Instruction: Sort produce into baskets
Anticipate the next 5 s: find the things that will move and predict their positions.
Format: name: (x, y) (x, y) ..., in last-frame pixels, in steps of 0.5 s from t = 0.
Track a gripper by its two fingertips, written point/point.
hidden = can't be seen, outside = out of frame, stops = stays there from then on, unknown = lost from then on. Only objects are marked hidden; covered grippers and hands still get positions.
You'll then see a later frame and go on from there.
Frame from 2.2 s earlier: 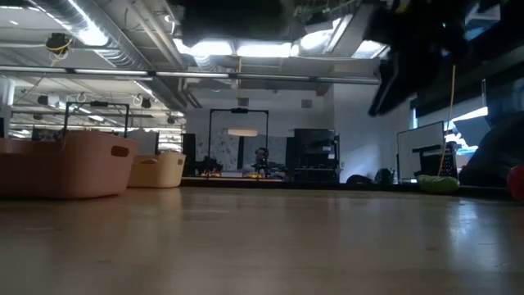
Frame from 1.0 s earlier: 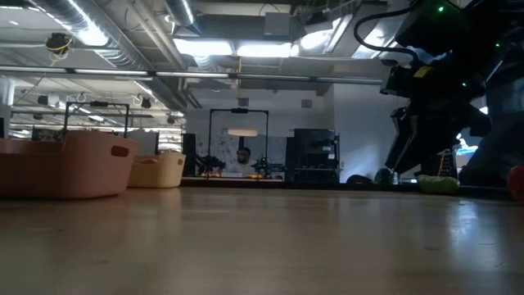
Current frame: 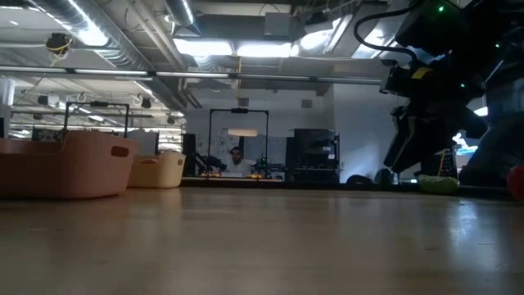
dark green cucumber: (438, 184) (438, 184) (438, 184) (438, 184) (438, 184) (438, 184) (438, 184) (435, 184) (432, 184) (427, 184) (381, 160)
robot's left gripper: outside outside outside (138, 68)/(148, 39) (193, 68)/(204, 44) (197, 69)/(205, 47) (197, 69)/(206, 47) (199, 68)/(208, 48) (200, 68)/(210, 49) (204, 67)/(215, 47) (216, 64)/(228, 44)
robot's right gripper: (395, 169)/(388, 164) (392, 167)/(386, 163) (384, 161)/(380, 157) (385, 148)/(389, 140) (396, 151)/(404, 145) (401, 157)/(416, 148) (410, 179)/(423, 168) (426, 188)/(435, 175) (429, 192)/(437, 181) (423, 190)/(425, 185) (376, 161)/(380, 160)

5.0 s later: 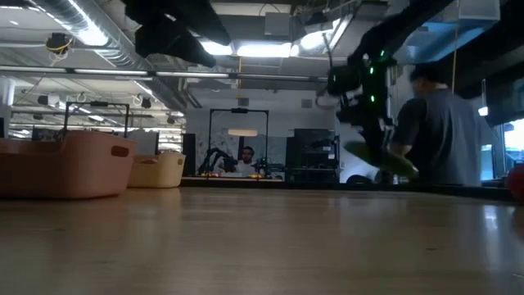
dark green cucumber: (381, 160) (333, 109) (306, 57) (308, 31) (308, 26) (292, 22) (275, 17) (257, 12) (200, 13) (136, 40) (88, 91)
robot's left gripper: (216, 64)/(228, 44) (240, 76)/(254, 60) (257, 70)/(268, 55) (268, 24)/outside (262, 42)/(277, 22) (272, 42)/(284, 19) (283, 25)/(295, 1) (282, 20)/(289, 3) (213, 23)/(213, 7) (125, 59)/(120, 51) (74, 107)/(63, 109)
robot's right gripper: (376, 161)/(380, 160) (327, 104)/(329, 109) (292, 46)/(290, 56) outside/(296, 7) (306, 11)/(297, 25) outside outside outside outside/(302, 34) (335, 65)/(324, 93) (333, 79)/(328, 106)

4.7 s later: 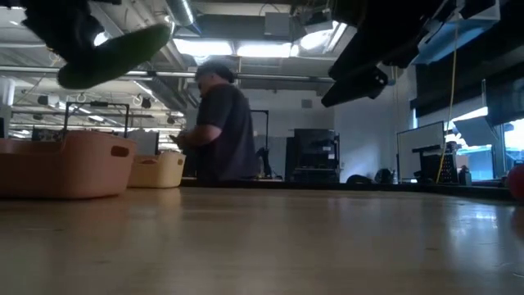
dark green cucumber: (115, 57) (70, 114) (68, 126) (51, 150) (56, 154) stops
robot's left gripper: (97, 79)/(89, 77) (47, 126)/(34, 129) (43, 133)/(28, 138) (44, 133)/(22, 142) (80, 108)/(63, 107) (174, 69)/(163, 48) (178, 70)/(168, 48) (179, 69)/(169, 50) (183, 65)/(173, 45) (183, 65)/(173, 45) (193, 56)/(183, 34)
robot's right gripper: (334, 78)/(327, 105) (333, 79)/(328, 106) (337, 84)/(330, 109) (337, 85)/(330, 109) (328, 73)/(322, 100) (444, 55)/(420, 95) outside outside outside outside outside

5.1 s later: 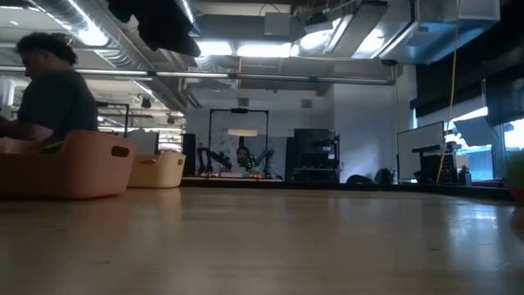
light green leafy vegetable: (519, 169) (437, 130) (354, 90) (316, 70) (308, 63) (299, 60) (244, 28) (215, 10) (167, 24) (108, 50) (60, 75)
robot's left gripper: (200, 53)/(190, 30) (239, 53)/(233, 29) (266, 26)/outside (289, 42)/(298, 4) (295, 44)/(302, 20) (287, 35)/(291, 15) (234, 6)/outside outside (176, 3)/outside (126, 18)/(120, 4) (79, 54)/(75, 46)
robot's right gripper: outside (411, 128)/(410, 126) (327, 81)/(329, 81) (302, 61)/(303, 62) (301, 59)/(302, 61) (307, 50)/(307, 56) (359, 43)/(350, 54) (365, 53)/(356, 62) stops

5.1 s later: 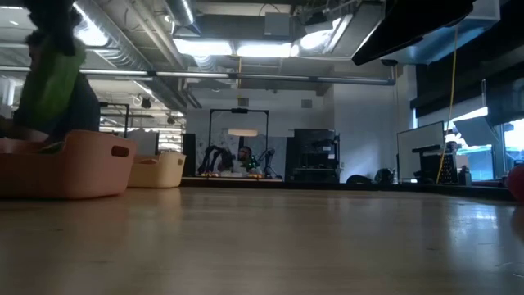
light green leafy vegetable: (51, 80) (30, 115) (19, 122) (23, 145) stops
robot's left gripper: (73, 63)/(70, 55) (55, 97)/(53, 96) (43, 110)/(38, 111) (47, 110)/(38, 111) (91, 85)/(82, 72) (172, 50)/(162, 20) (181, 61)/(172, 31) (182, 61)/(174, 32) (184, 61)/(175, 34) stops
robot's right gripper: (365, 55)/(357, 64) (365, 56)/(357, 64) (367, 59)/(359, 66) (367, 59)/(359, 66) (361, 49)/(354, 60) (378, 56)/(370, 64) (432, 87)/(428, 86) (462, 98)/(464, 91) (466, 111)/(468, 101) (479, 118)/(473, 109) outside

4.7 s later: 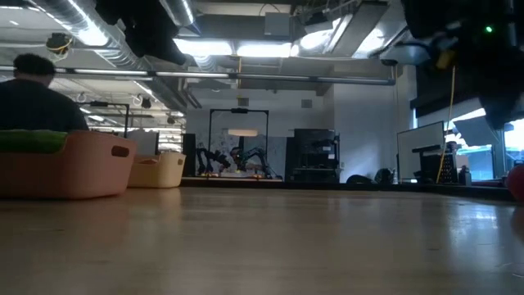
red tomato: (522, 183) (522, 183) (522, 183) (522, 183) (522, 183) (490, 179) (434, 179) (366, 169) (296, 103) (265, 62) (243, 30)
robot's left gripper: (185, 61)/(176, 36) (185, 61)/(176, 36) (184, 73)/(175, 50) (187, 70)/(178, 46) (188, 70)/(178, 46) (189, 69)/(179, 46) (195, 61)/(186, 36) (206, 46)/(199, 19) (210, 40)/(204, 12) (224, 46)/(225, 20) (235, 1)/outside
robot's right gripper: (499, 124)/(492, 113) outside/(520, 138) outside outside outside (506, 186)/(491, 175) (436, 183)/(428, 174) (358, 172)/(358, 170) (293, 98)/(297, 104) (254, 53)/(260, 68) (237, 15)/(241, 42)

